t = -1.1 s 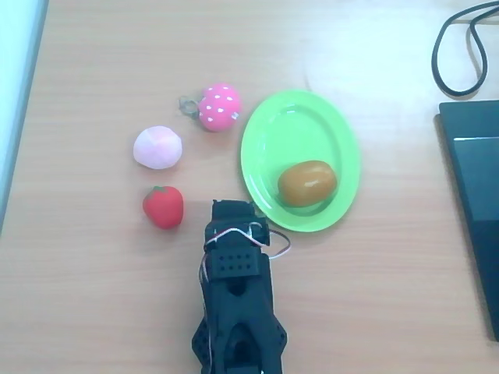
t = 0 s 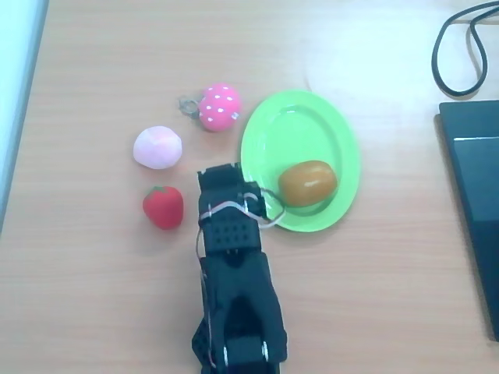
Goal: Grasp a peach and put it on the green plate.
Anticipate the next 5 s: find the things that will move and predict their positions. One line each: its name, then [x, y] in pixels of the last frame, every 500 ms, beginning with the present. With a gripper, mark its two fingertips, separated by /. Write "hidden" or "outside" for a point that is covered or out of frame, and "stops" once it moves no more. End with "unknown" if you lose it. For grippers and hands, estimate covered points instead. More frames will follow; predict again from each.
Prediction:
pale pink peach: [157, 147] [157, 147] [157, 147] [157, 147] [157, 147] [156, 145] [155, 144] [153, 141] [153, 137] [156, 116] [189, 90]
black robot gripper: [220, 177]/[221, 183] [206, 133]/[209, 148] [184, 119]/[192, 147] [171, 120]/[183, 155] [165, 123]/[178, 158] [158, 125]/[172, 160] [152, 127]/[166, 162] [150, 126]/[163, 159] [149, 122]/[162, 154] [153, 101]/[164, 134] [188, 75]/[193, 109]

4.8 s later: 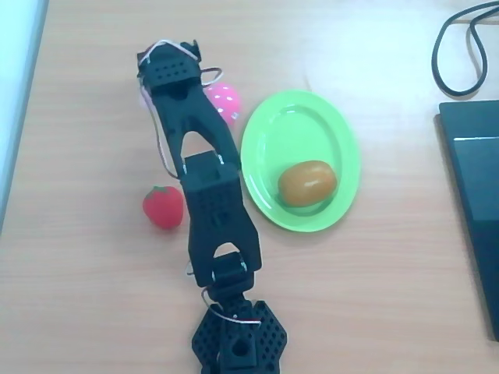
pale pink peach: [163, 95] [227, 83] [287, 93] [318, 132] stops
black robot gripper: [161, 79]/[170, 114] [227, 68]/[228, 102] [290, 77]/[282, 111] [320, 117]/[309, 149] [314, 111]/[303, 146] [308, 106]/[297, 144] [278, 85]/[271, 113] [233, 53]/[233, 64] [221, 114]/[222, 120] [220, 155]/[221, 160] [223, 173]/[224, 178]

